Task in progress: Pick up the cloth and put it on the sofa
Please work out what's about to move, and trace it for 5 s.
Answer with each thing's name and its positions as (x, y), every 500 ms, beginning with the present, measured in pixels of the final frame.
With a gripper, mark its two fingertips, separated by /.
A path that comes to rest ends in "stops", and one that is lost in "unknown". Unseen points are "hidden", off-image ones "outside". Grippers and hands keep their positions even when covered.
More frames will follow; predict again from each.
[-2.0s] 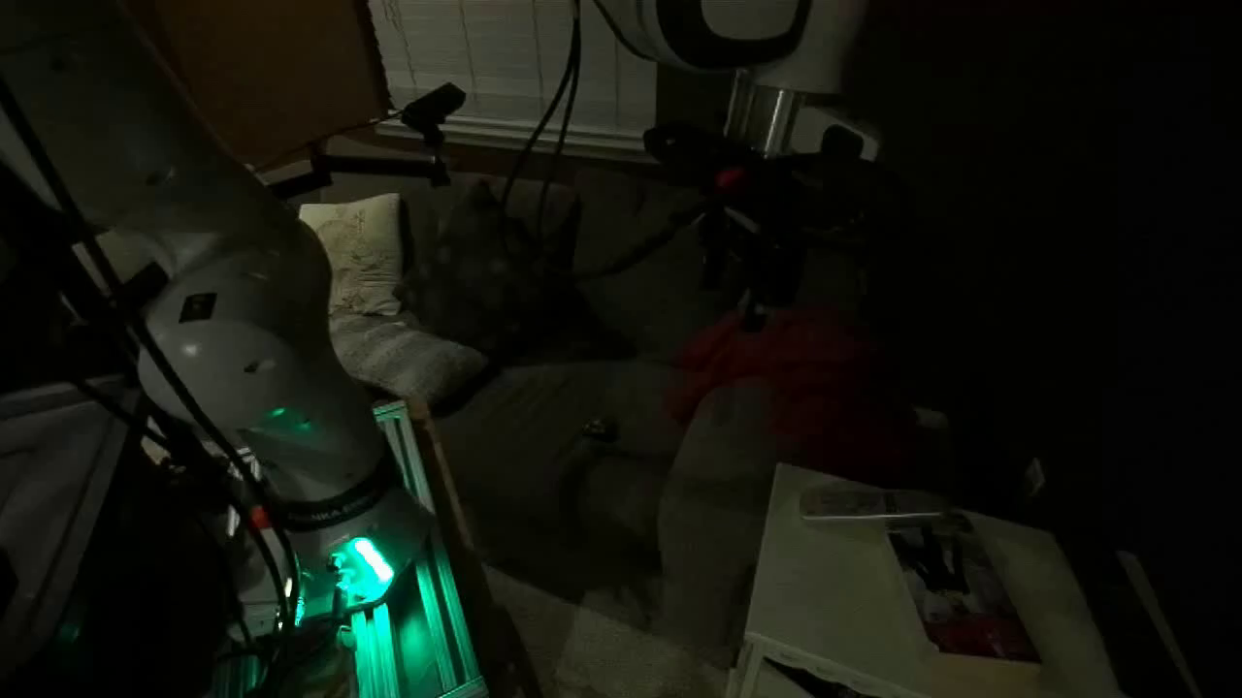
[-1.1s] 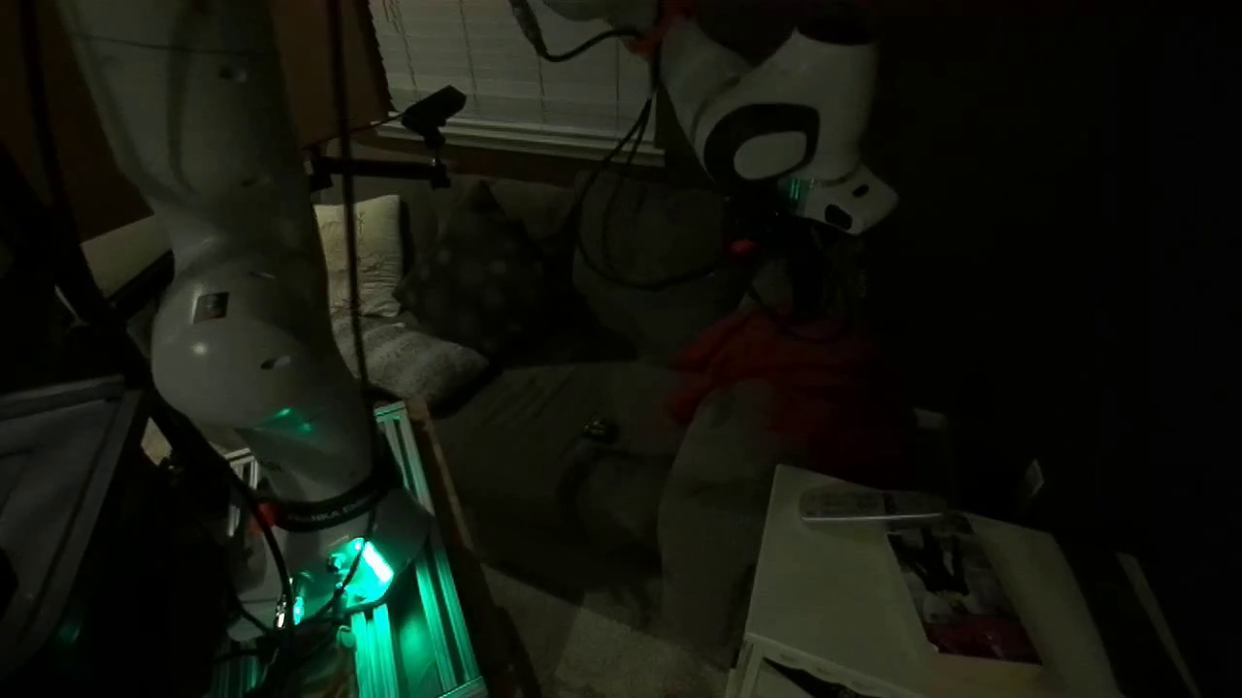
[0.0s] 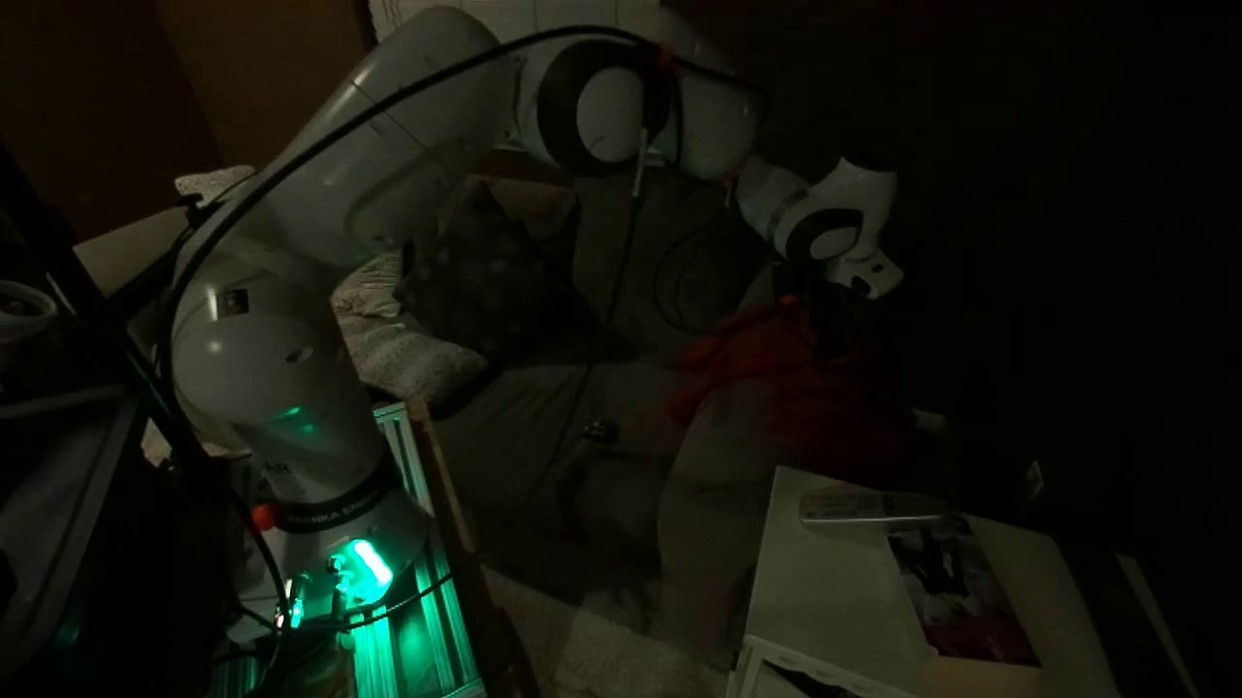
red cloth: (800, 388) (800, 387) (801, 386) (803, 377) (802, 368) (791, 358) (753, 351) (726, 353) (729, 358) (738, 369) (747, 373)
gripper: (822, 357)/(817, 326) (818, 367)/(814, 347) (825, 345)/(824, 341) (791, 258)/(790, 257) (761, 236)/(760, 235) (714, 221)/(713, 219) (613, 213)/(611, 211) (569, 222)/(568, 221) (580, 228)/(578, 227) (589, 255)/(588, 255) (615, 256)/(606, 253)

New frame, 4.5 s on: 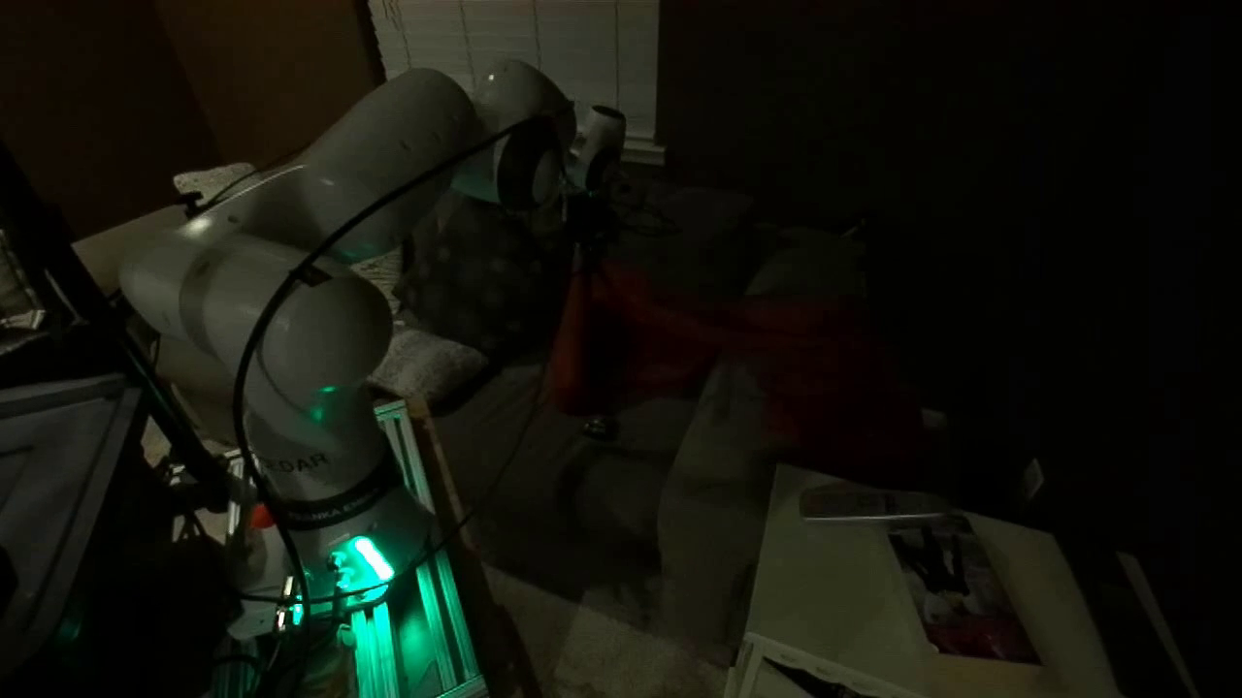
red cloth: (737, 368) (747, 373) (756, 378) (765, 382) (765, 382) (765, 382) (765, 382) (765, 382) (765, 382) (765, 382) (754, 374)
gripper: (588, 255)/(586, 255) (613, 255)/(606, 253) (647, 250)/(622, 243) (743, 245)/(710, 235) (776, 264)/(746, 252) (796, 296)/(777, 280) (805, 335)/(803, 316) (780, 347)/(783, 334) (777, 346)/(777, 344) (766, 329)/(766, 328) (693, 269)/(692, 267)

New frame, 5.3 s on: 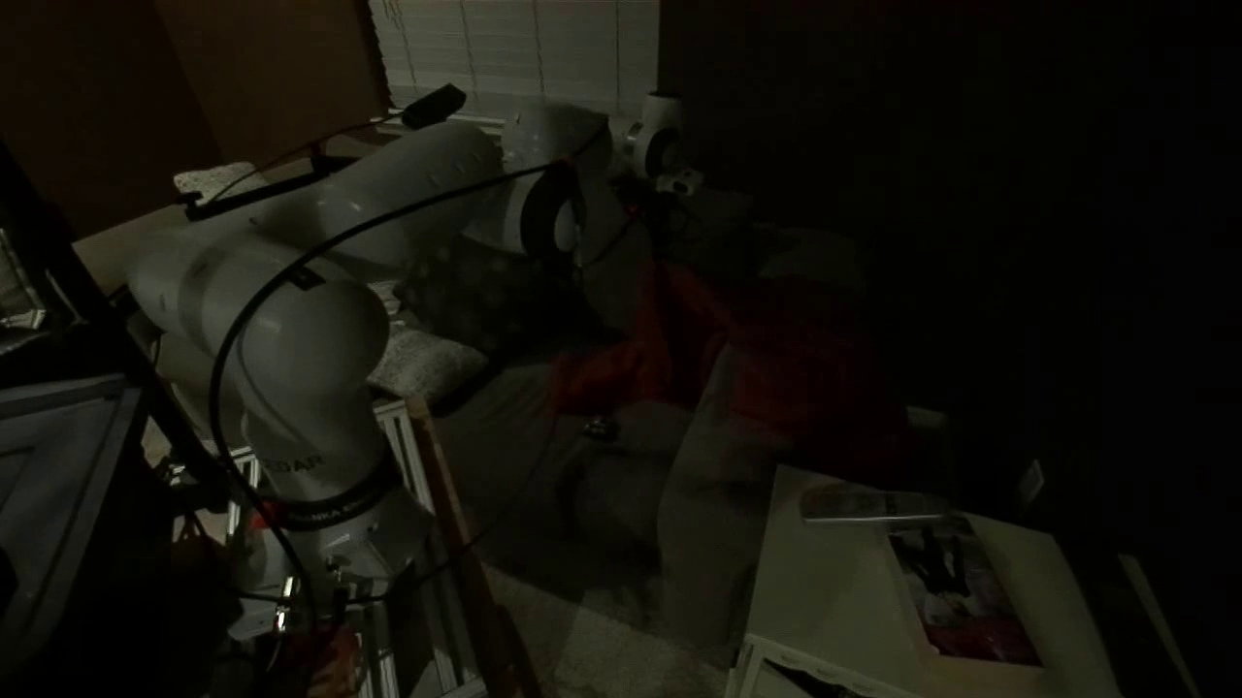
red cloth: (747, 370) (747, 370) (731, 369) (720, 374) (711, 381) stops
gripper: (661, 256)/(660, 255) (667, 260)/(666, 259) (610, 254)/(608, 253) (570, 243)/(568, 242) (541, 229)/(530, 224) (616, 242)/(591, 228) (671, 256)/(644, 242) (719, 266)/(695, 258) (721, 269)/(702, 262) (767, 289)/(758, 279) (779, 316)/(777, 301)

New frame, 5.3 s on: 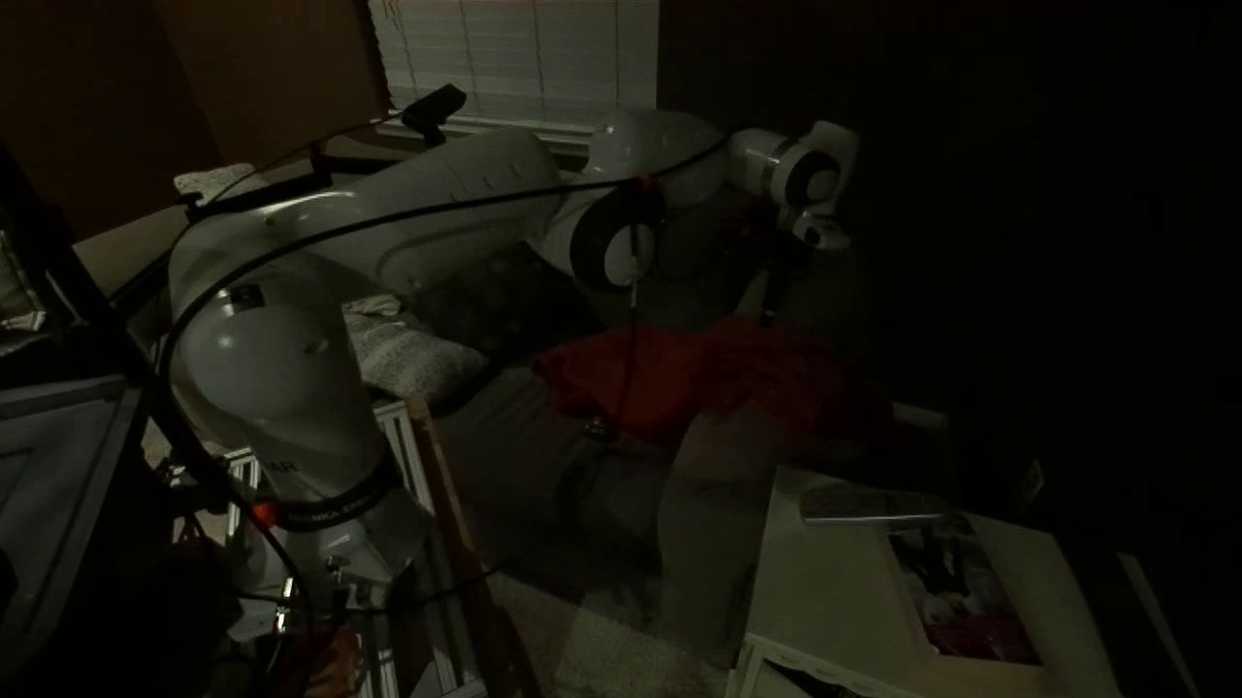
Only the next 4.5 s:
red cloth: (710, 382) (710, 382) (710, 382) (710, 382) (710, 382) (708, 382) (679, 372) (658, 371) (637, 372) (621, 372)
gripper: (765, 324)/(768, 308) (774, 332)/(781, 311) (785, 341)/(791, 319) (797, 371)/(803, 351) (789, 377)/(792, 368) (787, 372)/(788, 371) (723, 328)/(723, 327) (696, 316)/(696, 315) (666, 302)/(666, 301) (602, 279)/(601, 277)

